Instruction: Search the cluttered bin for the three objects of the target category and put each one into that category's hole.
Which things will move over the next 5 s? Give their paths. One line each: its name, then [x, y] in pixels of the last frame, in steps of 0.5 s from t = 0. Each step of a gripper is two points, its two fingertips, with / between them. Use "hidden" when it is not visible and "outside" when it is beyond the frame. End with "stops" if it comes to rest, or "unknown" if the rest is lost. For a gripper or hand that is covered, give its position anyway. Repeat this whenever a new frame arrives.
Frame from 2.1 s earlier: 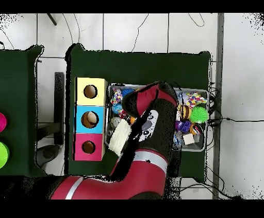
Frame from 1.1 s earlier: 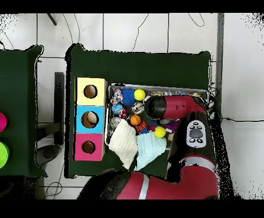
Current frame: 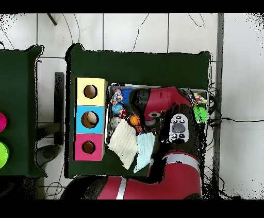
gripper: [160, 135]/[160, 135] [157, 114]/[157, 114] [153, 114]/[153, 114] [146, 113]/[146, 113] [145, 112]/[145, 112] [145, 111]/[145, 111] [144, 114]/[144, 114] [143, 120]/[143, 120] [140, 121]/[147, 120] [140, 121]/[147, 119] [140, 125]/[147, 123]

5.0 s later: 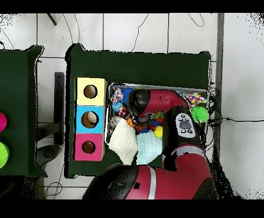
gripper: [140, 125]/[147, 124] [138, 133]/[146, 131] [139, 127]/[146, 125] [144, 125]/[151, 123] [145, 129]/[152, 127] [143, 131]/[151, 129] [142, 130]/[149, 127] [144, 125]/[151, 122] [145, 123]/[152, 120] [149, 120]/[149, 120] [149, 119]/[149, 119]

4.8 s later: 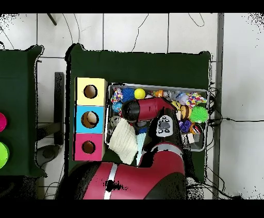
orange black-striped toy: hidden hidden hidden hidden hidden [153, 107] [144, 109] [130, 110] [119, 110] [115, 114] [114, 119]
gripper: [149, 119]/[149, 119] [150, 119]/[150, 119] [151, 117]/[151, 117] [155, 107]/[155, 107] [160, 103]/[160, 103] [161, 103]/[161, 103] [146, 109]/[146, 109] [130, 112]/[130, 112] [121, 113]/[121, 113] [115, 116]/[115, 116] [116, 124]/[116, 124]

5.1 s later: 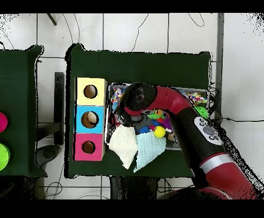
orange black-striped toy: [114, 120] [114, 120] [115, 121] [116, 120] [117, 118] [111, 115] [100, 117] [94, 119] [91, 121] [89, 125] [88, 128]
gripper: [117, 126]/[117, 126] [118, 128]/[118, 128] [118, 128]/[118, 128] [120, 127]/[120, 127] [120, 124]/[120, 124] [112, 122]/[112, 122] [102, 121]/[102, 121] [98, 124]/[98, 124] [93, 129]/[93, 129] [91, 131]/[91, 131] [89, 134]/[89, 134]

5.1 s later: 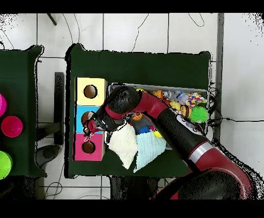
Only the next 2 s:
orange black-striped toy: [87, 129] [87, 135] [87, 136] [86, 141] [86, 142]
gripper: [89, 135]/[89, 135] [89, 139]/[89, 139] [89, 141]/[89, 141] [88, 144]/[88, 144] [88, 146]/[88, 146]

